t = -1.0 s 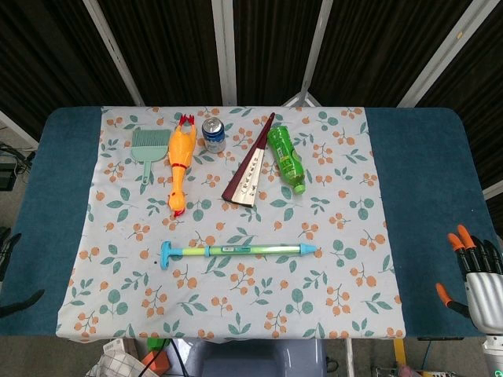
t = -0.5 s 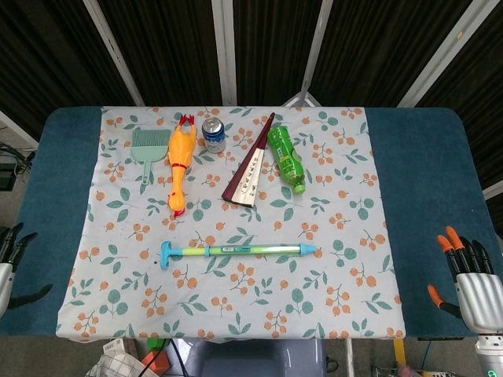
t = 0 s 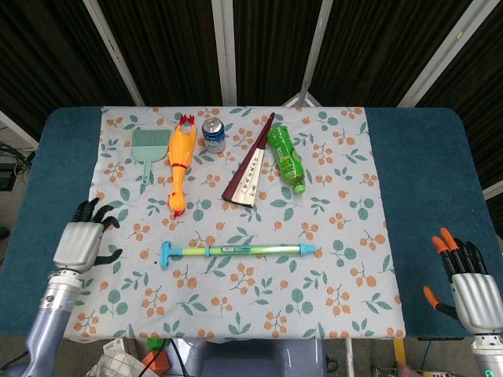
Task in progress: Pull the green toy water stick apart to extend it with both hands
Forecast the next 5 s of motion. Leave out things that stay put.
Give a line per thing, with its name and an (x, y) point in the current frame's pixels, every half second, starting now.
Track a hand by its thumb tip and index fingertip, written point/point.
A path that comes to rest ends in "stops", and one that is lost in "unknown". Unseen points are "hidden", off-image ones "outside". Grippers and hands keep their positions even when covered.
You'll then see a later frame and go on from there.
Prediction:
left robot hand: (121, 251)/(118, 225) (173, 260)/(173, 238) (179, 258)/(179, 241) (181, 257)/(182, 242) (184, 255)/(185, 240) (185, 253)/(188, 238) (183, 253)/(186, 237) (183, 253)/(186, 238) (181, 251)/(184, 235) stops
right robot hand: (425, 287)/(434, 238) (426, 286)/(436, 236) (425, 287)/(436, 236) (426, 287)/(436, 236) (415, 283)/(422, 233) (366, 269)/(364, 221) (320, 261)/(318, 225) (300, 260)/(297, 232) (298, 259)/(296, 236) stops

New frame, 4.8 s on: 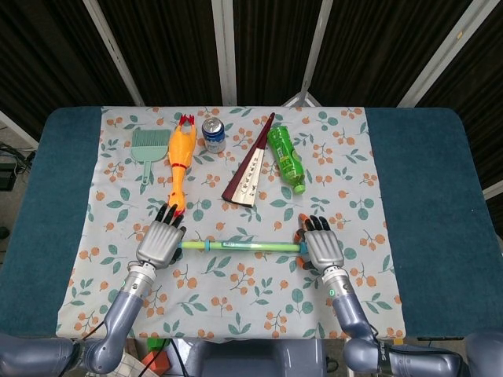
green toy water stick with blue ends: (239, 246) (241, 246) (245, 247) (252, 248) (255, 248) (257, 247) (258, 245) (259, 244) (261, 247) stops
left robot hand: (180, 250)/(183, 234) (180, 250)/(183, 234) (180, 251)/(183, 235) (177, 253)/(180, 237) (169, 254)/(172, 238) (161, 253)/(163, 237) (155, 252)/(157, 236) (152, 251)/(154, 235) (151, 258)/(157, 230) (147, 265)/(153, 223) (105, 276)/(99, 224)
right robot hand: (299, 257)/(298, 239) (303, 256)/(302, 238) (312, 256)/(312, 238) (328, 255)/(329, 238) (345, 254)/(346, 237) (356, 253)/(358, 236) (363, 251)/(365, 235) (367, 251)/(368, 234) (371, 254)/(373, 222) (377, 256)/(380, 210) (408, 267)/(415, 219)

